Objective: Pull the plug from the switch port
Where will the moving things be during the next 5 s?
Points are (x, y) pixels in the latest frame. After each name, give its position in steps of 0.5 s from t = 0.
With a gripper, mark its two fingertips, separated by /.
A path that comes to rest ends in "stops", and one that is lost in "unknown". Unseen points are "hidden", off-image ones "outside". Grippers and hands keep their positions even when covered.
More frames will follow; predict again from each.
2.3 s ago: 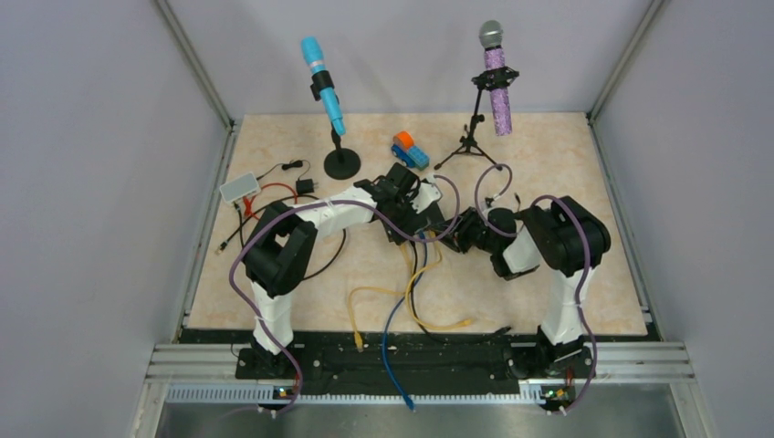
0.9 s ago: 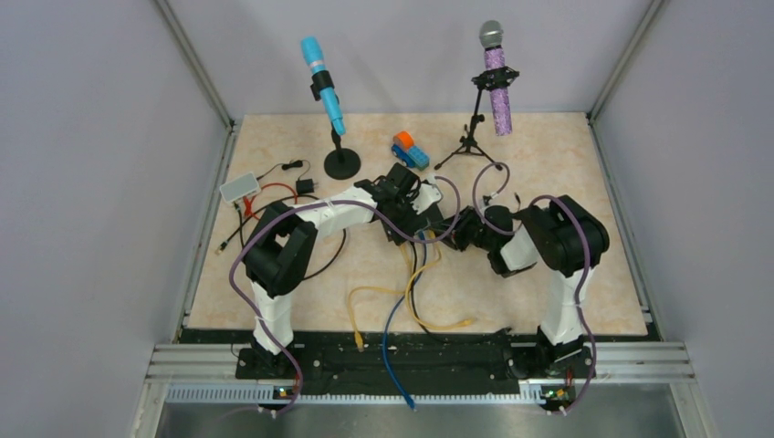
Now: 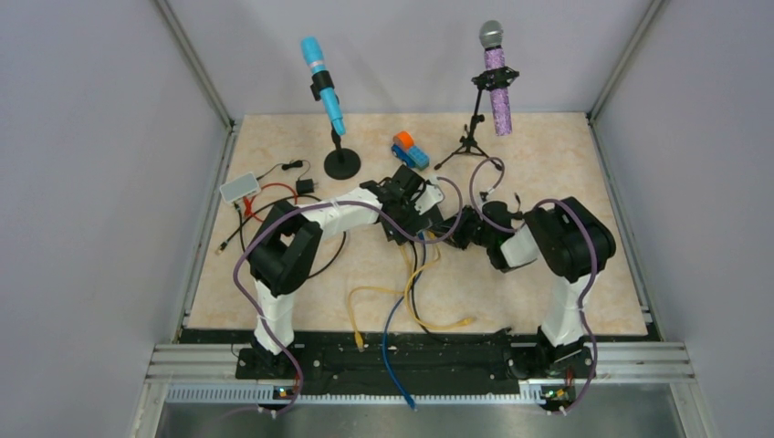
yellow ethernet cable: (431, 288) (431, 289) (435, 296) (469, 285) (509, 268) (533, 252) (529, 250) (526, 248) (523, 246) (522, 243) (523, 239)
robot's left gripper: (388, 212)/(404, 237) (386, 210)/(402, 233) (386, 210)/(402, 233) (379, 202)/(404, 223) (379, 186)/(407, 204) (378, 188)/(407, 206) (378, 189)/(406, 208) (376, 189)/(404, 208) (374, 190)/(402, 210) stops
robot's right gripper: (431, 229)/(431, 230) (432, 233)/(433, 234) (439, 240)/(439, 240) (470, 221)/(470, 221) (565, 189)/(565, 189) (570, 181)/(572, 182) (534, 205)/(535, 206) (521, 197)/(523, 197) (526, 178)/(543, 187) (512, 214)/(527, 224) (507, 215)/(507, 215)

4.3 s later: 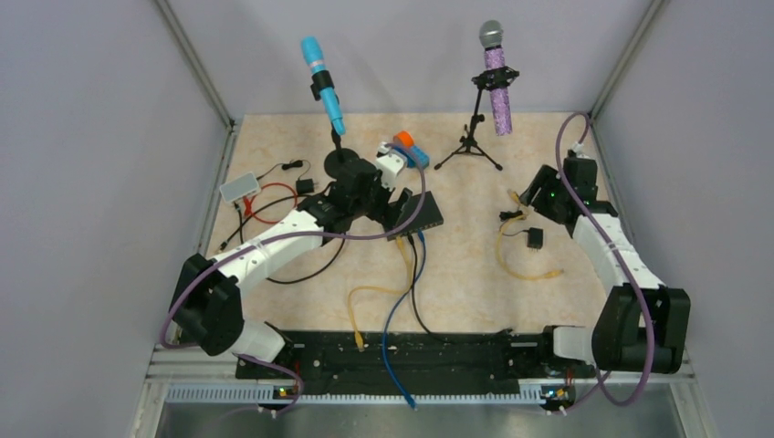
robot's left gripper: (374, 191)/(402, 211) (374, 195)/(401, 215) (374, 195)/(402, 215) (373, 193)/(401, 213) (364, 191)/(394, 206) (364, 195)/(394, 210) (379, 191)/(402, 213) (380, 206)/(397, 231) (385, 207)/(399, 233) stops
robot's right gripper: (522, 197)/(539, 207) (510, 215)/(510, 215) (505, 215)/(508, 219) (522, 197)/(537, 209) (484, 203)/(499, 210) (436, 231)/(453, 235) (421, 235)/(435, 240) (422, 228)/(431, 235) (419, 226)/(427, 233) stops

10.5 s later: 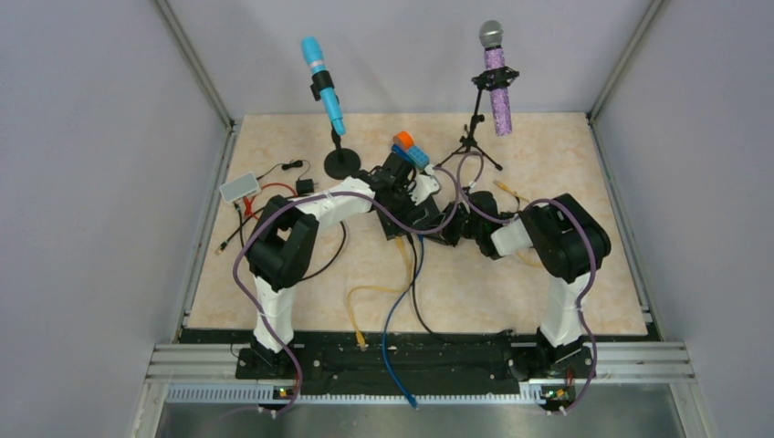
blue ethernet cable: (400, 319) (400, 319) (400, 319) (402, 322) (412, 316) (430, 289) (447, 254) (470, 225) (512, 198) (541, 221) (525, 254)
robot's left gripper: (392, 209)/(406, 232) (392, 209)/(406, 232) (392, 209)/(405, 232) (392, 209)/(405, 232) (381, 217)/(400, 240) (380, 204)/(402, 226) (376, 204)/(399, 227) stops
robot's right gripper: (419, 231)/(420, 232) (420, 231)/(421, 232) (420, 233)/(422, 234) (428, 239)/(429, 240) (451, 233)/(452, 233) (481, 208)/(482, 208) (503, 177)/(504, 177) (531, 169)/(532, 170) (557, 127)/(558, 127) (518, 141)/(519, 141) (507, 178)/(508, 179)

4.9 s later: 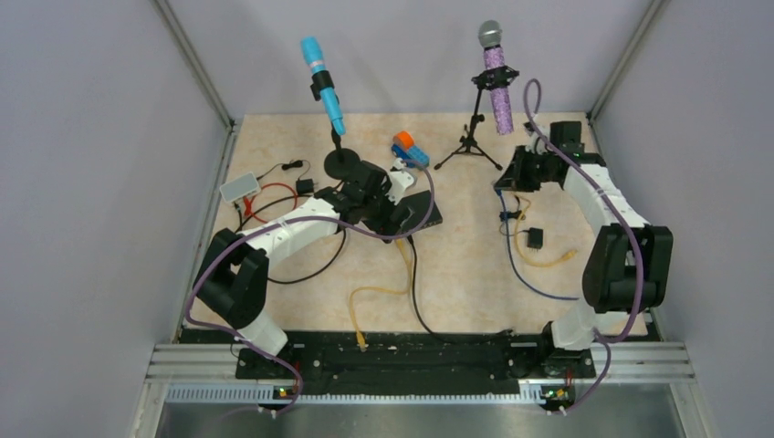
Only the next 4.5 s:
blue ethernet cable: (525, 255) (523, 248) (513, 242) stops
robot's left gripper: (375, 210)/(398, 232) (375, 210)/(397, 233) (374, 211)/(396, 234) (371, 210)/(394, 233) (365, 206)/(390, 227) (347, 200)/(378, 213) (346, 192)/(378, 201) (363, 203)/(389, 219) (373, 209)/(393, 232) (377, 213)/(395, 235)
robot's right gripper: (497, 186)/(498, 186) (513, 158)/(514, 158) (523, 157)/(524, 160) (539, 144)/(545, 156) (480, 186)/(490, 192) (427, 233)/(439, 235) (412, 243)/(424, 246) (402, 236)/(413, 242) (410, 233)/(418, 240) (411, 233)/(417, 238)

